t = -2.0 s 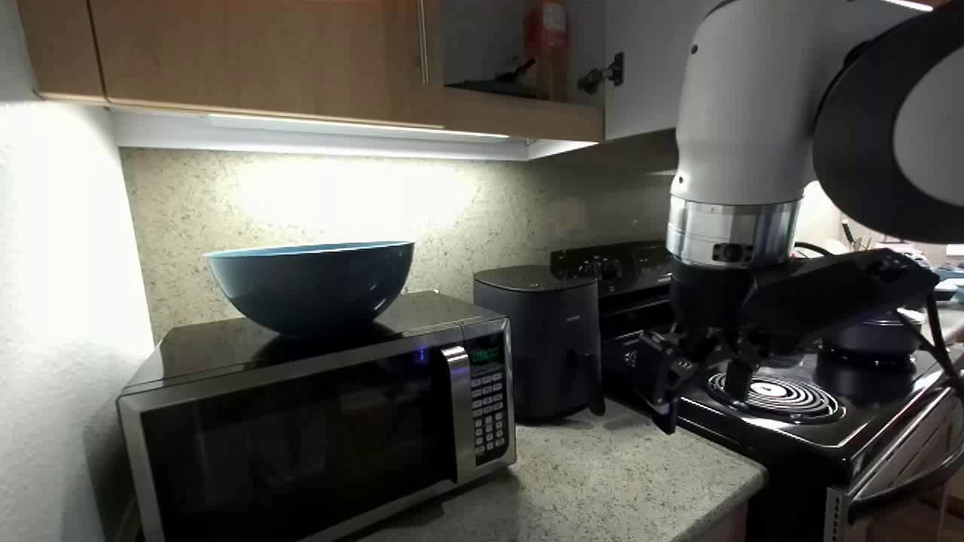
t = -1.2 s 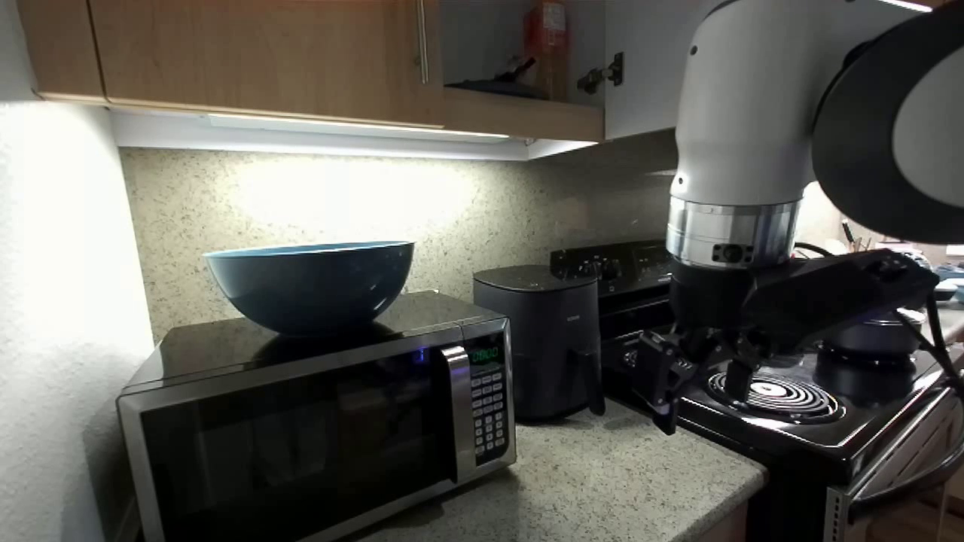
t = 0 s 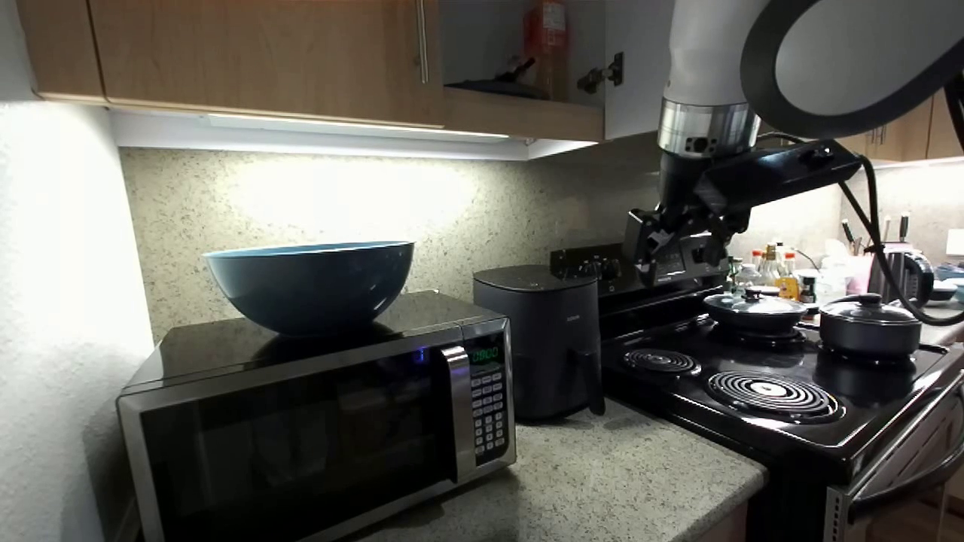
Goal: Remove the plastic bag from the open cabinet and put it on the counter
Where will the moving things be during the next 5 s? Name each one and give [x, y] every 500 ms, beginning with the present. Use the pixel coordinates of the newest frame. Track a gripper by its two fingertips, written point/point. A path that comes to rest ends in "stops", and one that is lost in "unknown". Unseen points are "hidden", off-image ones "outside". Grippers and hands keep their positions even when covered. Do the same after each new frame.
gripper: [708, 263]/[648, 282] [693, 246]/[635, 262] [652, 167]/[602, 179] [644, 157]/[595, 168] [622, 85]/[573, 90] [614, 64]/[565, 66] [596, 39]/[548, 37] [576, 28]/[530, 24] [564, 43]/[519, 37] [540, 58]/[499, 51] [522, 60]/[495, 54]

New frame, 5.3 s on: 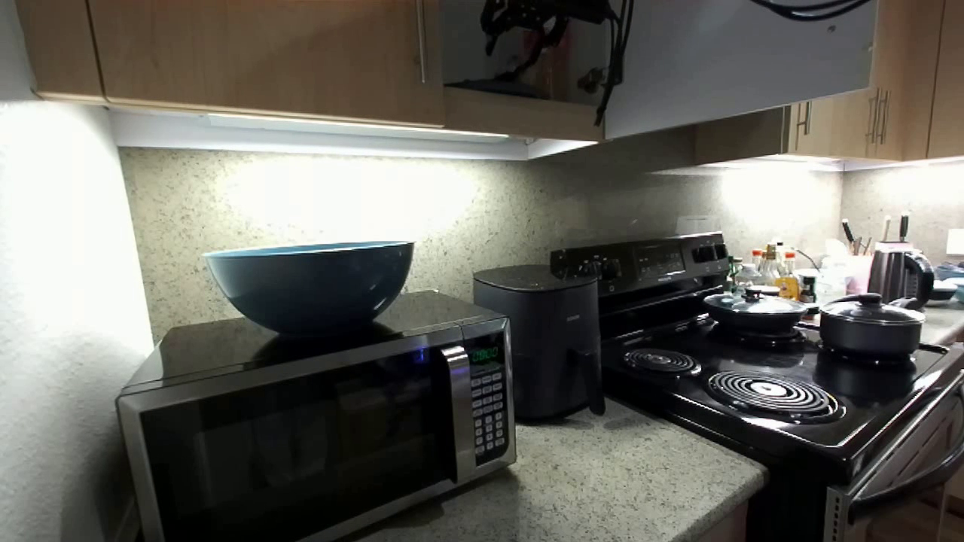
clear plastic bag with red label: [508, 78] [507, 78] [505, 78] [517, 58] [530, 37] [540, 23] [530, 47] [555, 87] [594, 114] [601, 166] [604, 221]
gripper: [531, 63]/[491, 55] [532, 90]/[494, 85] [523, 91]/[506, 89] [521, 72]/[505, 70] [560, 24]/[542, 21] [567, 25]/[549, 22] [555, 43]/[537, 40] [584, 82]/[563, 79] [634, 102]/[611, 100] [630, 116]/[607, 113] [638, 197]/[615, 194]

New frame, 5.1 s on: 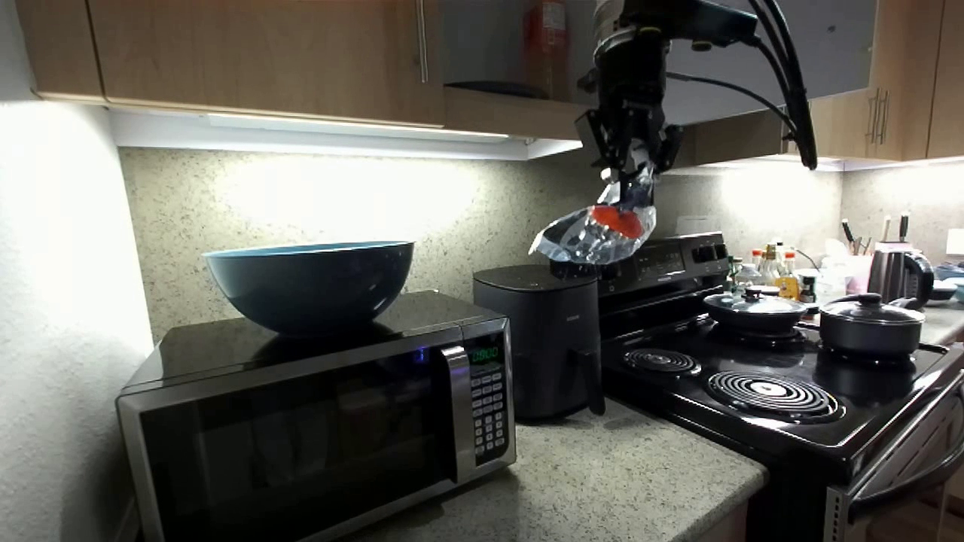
clear plastic bag with red label: [604, 229] [628, 277] [633, 305] [633, 370] [633, 405] [630, 435] [626, 455] [623, 458] [618, 457] stops
gripper: [644, 206]/[620, 204] [676, 260]/[652, 260] [670, 278]/[646, 279] [659, 367]/[637, 370] [659, 379]/[636, 382] [654, 428]/[632, 432] [652, 444]/[630, 449] [647, 466]/[627, 472] [650, 461]/[618, 472] [651, 410]/[600, 425] [641, 372]/[586, 384]

